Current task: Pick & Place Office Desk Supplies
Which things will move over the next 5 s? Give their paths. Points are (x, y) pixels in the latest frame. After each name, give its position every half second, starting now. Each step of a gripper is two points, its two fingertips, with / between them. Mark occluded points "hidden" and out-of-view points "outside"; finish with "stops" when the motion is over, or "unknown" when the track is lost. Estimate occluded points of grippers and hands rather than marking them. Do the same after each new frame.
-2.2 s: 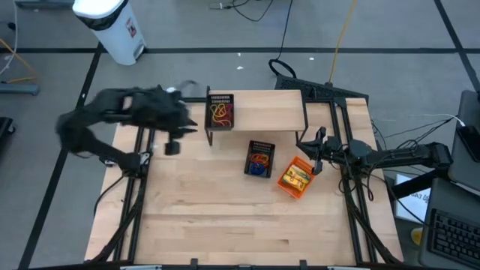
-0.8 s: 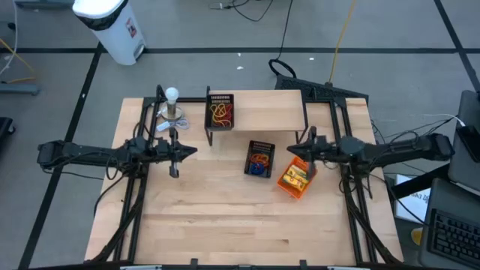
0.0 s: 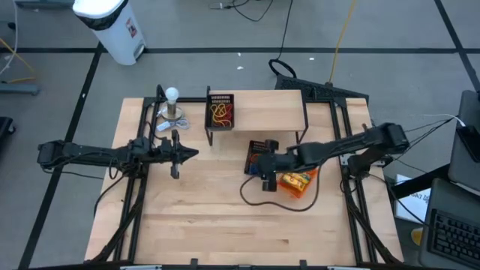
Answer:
black basket with orange and blue cables: (259, 159) (259, 159) (259, 159) (260, 159) (261, 159) (263, 161) (265, 163) (262, 154) (259, 132) (259, 111) (255, 109)
robot's right gripper: (255, 169)/(256, 161) (249, 181)/(252, 167) (252, 184)/(255, 171) (256, 182)/(259, 172) (257, 176)/(258, 173) (262, 175)/(262, 175) (265, 181)/(265, 181) (265, 175)/(265, 175) (263, 149)/(263, 149) (259, 128)/(259, 128) (255, 126)/(255, 126)

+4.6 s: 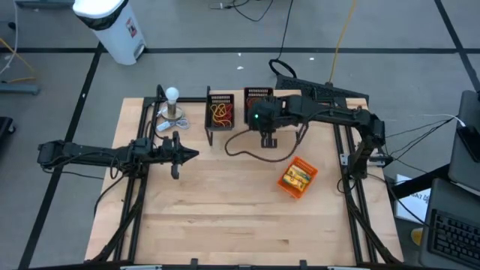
robot's left gripper: (199, 152)/(199, 153) (199, 152)/(199, 153) (199, 152)/(199, 153) (199, 152)/(199, 153) (199, 152)/(199, 153) (199, 152)/(199, 153) (199, 154)/(199, 154) (199, 154)/(199, 154) (199, 153)/(199, 154) (194, 145)/(194, 146) (189, 134)/(189, 134)
robot's right gripper: (260, 124)/(260, 124) (254, 125)/(254, 125) (256, 127)/(256, 127) (257, 132)/(257, 132) (256, 134)/(257, 130) (255, 129)/(256, 121) (257, 131)/(259, 122) (258, 129)/(261, 117) (273, 121)/(277, 108) (295, 126)/(295, 125) (294, 146)/(294, 146)

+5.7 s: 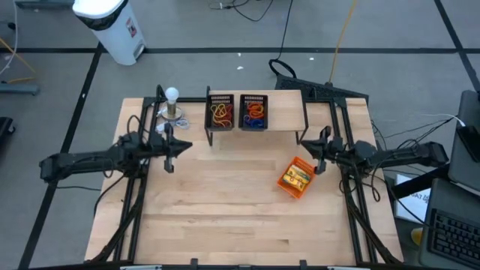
robot's right gripper: (302, 141)/(302, 141) (301, 140)/(301, 140) (298, 142)/(298, 142) (296, 140)/(296, 140) (286, 155)/(286, 155) (285, 181)/(286, 179) (287, 193)/(292, 185) (284, 192)/(289, 186) (285, 195)/(290, 189) (289, 194)/(290, 193) (302, 196)/(302, 196)

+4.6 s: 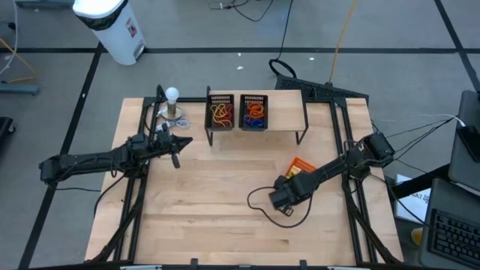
orange basket with yellow packs: (298, 178) (308, 180) (303, 177) (298, 173) (291, 164) (285, 150) (283, 130) (287, 119) (288, 111) (284, 108) (283, 109)
robot's right gripper: (292, 194)/(292, 194) (303, 197)/(303, 197) (299, 204)/(299, 204) (301, 193)/(301, 193) (301, 187)/(301, 187) (289, 169)/(289, 169) (287, 147)/(287, 147) (292, 127)/(292, 127) (294, 124)/(294, 124) (289, 122)/(289, 122) (288, 124)/(288, 124)

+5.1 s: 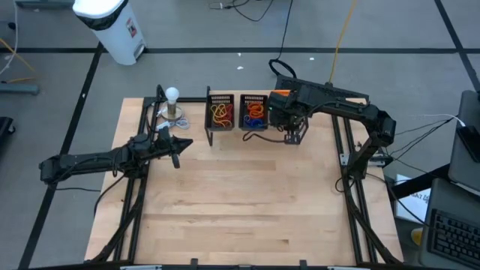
robot's left gripper: (193, 141)/(193, 141) (193, 141)/(193, 141) (193, 141)/(193, 141) (193, 140)/(193, 141) (189, 128)/(189, 129) (185, 128)/(185, 128) (183, 132)/(183, 132) (188, 142)/(188, 142) stops
robot's right gripper: (289, 125)/(289, 125) (289, 127)/(290, 124) (291, 134)/(292, 126) (295, 136)/(296, 127) (280, 133)/(281, 125) (293, 138)/(293, 138) (308, 138)/(308, 138) (303, 141)/(303, 141) (303, 144)/(303, 144) (303, 142)/(303, 142) (300, 145)/(300, 144)

